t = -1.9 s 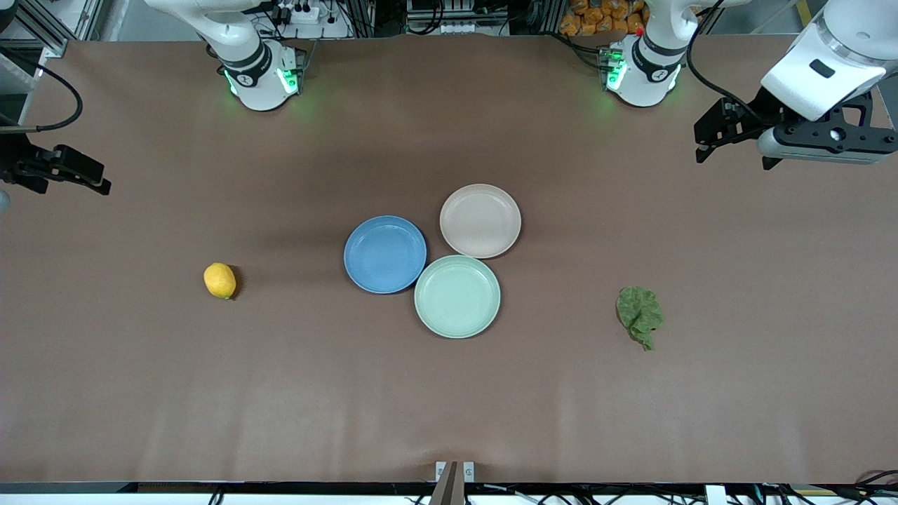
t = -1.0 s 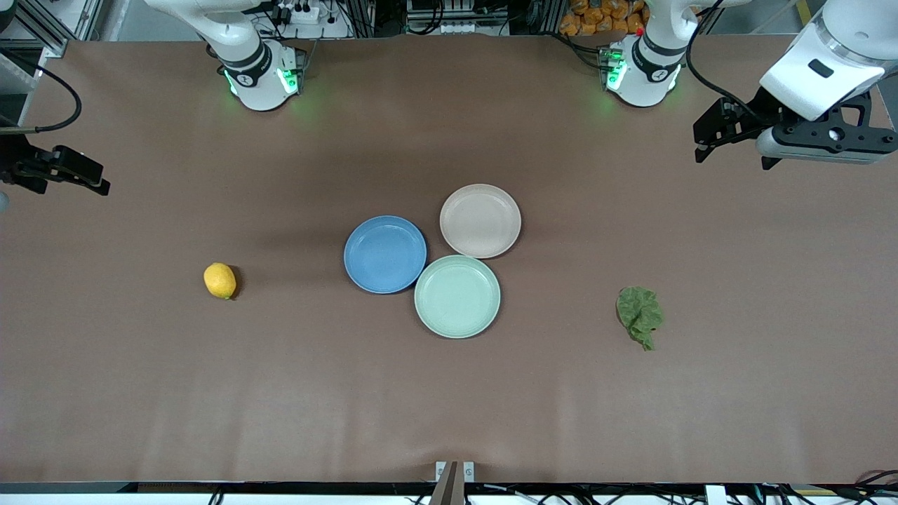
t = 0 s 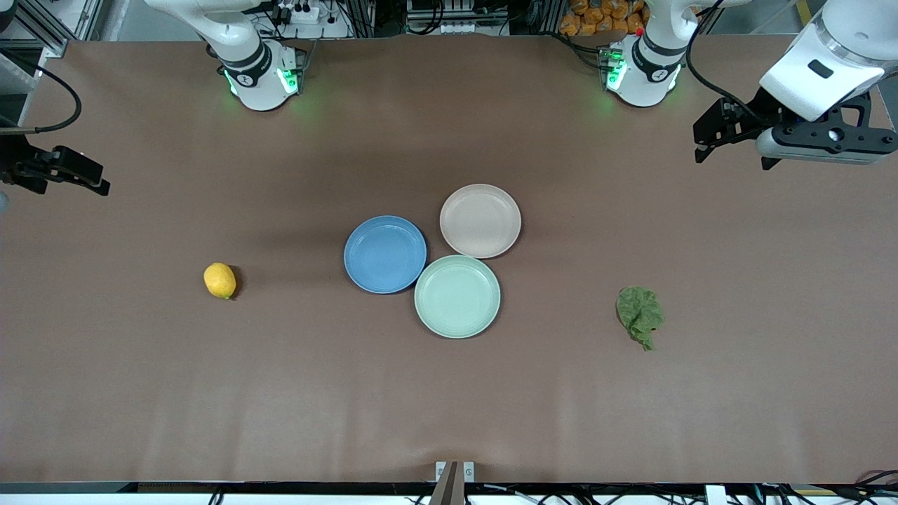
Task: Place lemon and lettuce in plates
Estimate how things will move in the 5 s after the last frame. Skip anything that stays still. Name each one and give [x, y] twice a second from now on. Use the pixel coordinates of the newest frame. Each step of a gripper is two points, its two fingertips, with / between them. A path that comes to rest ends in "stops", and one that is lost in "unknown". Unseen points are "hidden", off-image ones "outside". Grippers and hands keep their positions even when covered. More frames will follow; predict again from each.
robot's left gripper: [699, 159]/[760, 164] [699, 159]/[759, 165] [698, 159]/[759, 165] [698, 159]/[759, 165] [697, 159]/[758, 165] [695, 161]/[755, 167] [682, 183]/[740, 189] [671, 210]/[725, 216] [653, 248]/[704, 253] [644, 276]/[691, 279] [628, 299]/[670, 303]
robot's right gripper: [48, 188]/[106, 190] [47, 188]/[105, 190] [47, 188]/[105, 190] [47, 188]/[105, 190] [47, 189]/[105, 190] [47, 189]/[105, 190] [48, 189]/[105, 190] [48, 189]/[106, 191] [51, 189]/[108, 191] [81, 211]/[134, 212] [86, 237]/[135, 233]

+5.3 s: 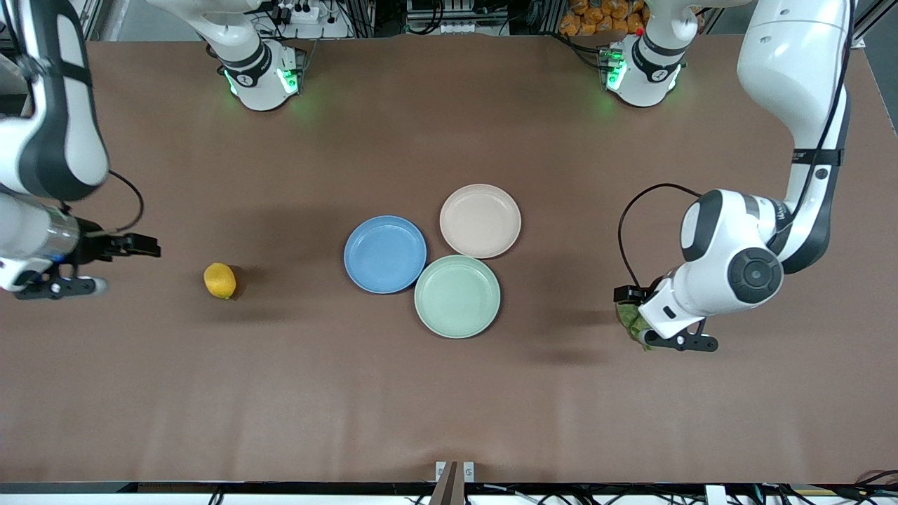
yellow lemon: [220, 281] [220, 281] [220, 281] [220, 281] [220, 281] [221, 282] [223, 284] [224, 285] [226, 286] [273, 282] [325, 266]
green lettuce leaf: [640, 316] [640, 316] [640, 316] [640, 316] [640, 316] [640, 316] [640, 316] [640, 316] [640, 317] [642, 307] [627, 286]
robot's left gripper: [622, 301]/[663, 305] [622, 305]/[663, 310] [621, 316]/[660, 324] [625, 317]/[662, 330] [622, 316]/[659, 330] [619, 314]/[655, 327] [623, 316]/[651, 326] [639, 322]/[641, 323] [635, 324]/[637, 324] [633, 318]/[635, 319] [618, 293]/[620, 293]
robot's right gripper: [113, 257]/[158, 253] [140, 274]/[181, 271] [161, 281]/[200, 278] [184, 283]/[220, 280] [197, 280]/[232, 277] [206, 280]/[241, 277] [218, 282]/[252, 280] [225, 284]/[246, 282] [221, 282]/[243, 280] [268, 279]/[291, 277] [319, 262]/[342, 259]

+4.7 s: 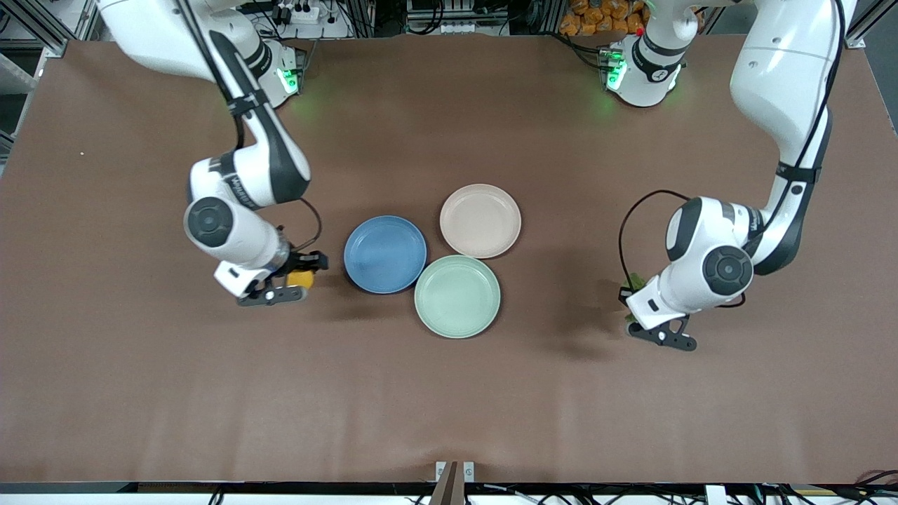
yellow lemon: [299, 278] [338, 261] [358, 263] [373, 264] stops
green lettuce leaf: [644, 300] [619, 279] hidden hidden hidden [481, 220] stops
robot's left gripper: [633, 309]/[636, 309] [605, 283]/[607, 284] [552, 256]/[554, 256] [513, 227]/[515, 227] [496, 215]/[498, 215] [482, 212]/[489, 212] [475, 218]/[508, 218] [510, 253]/[549, 250] [542, 270]/[581, 267] [583, 269]/[624, 269] [623, 243]/[665, 247]
robot's right gripper: [290, 273]/[313, 271] [330, 258]/[353, 255] [352, 261]/[375, 259] [365, 264]/[387, 263] [369, 264]/[390, 264] [361, 264]/[394, 264] [349, 265]/[386, 267] [315, 265]/[355, 271] [263, 272]/[304, 282] [197, 274]/[240, 282] [144, 263]/[192, 271]

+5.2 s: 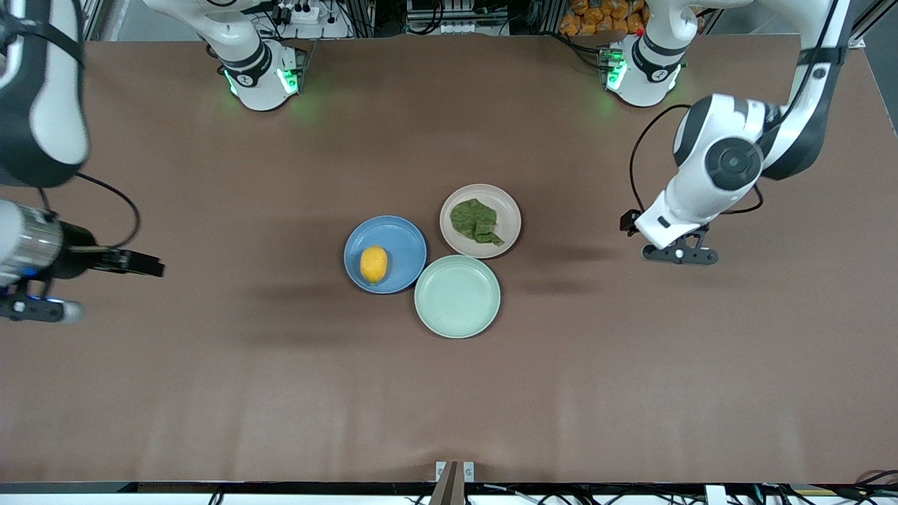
robot's left gripper: [631, 233]/[673, 236] [646, 234]/[695, 237] [669, 215]/[723, 217] [684, 177]/[743, 181] [699, 174]/[762, 177] [692, 162]/[754, 167] stops
robot's right gripper: [112, 265]/[161, 270] [76, 237]/[127, 240] [37, 195]/[92, 195] [50, 168]/[103, 168] [47, 160]/[101, 157] [41, 173]/[96, 170] [35, 171]/[91, 169] [32, 170]/[89, 169] [29, 174]/[87, 172] stops

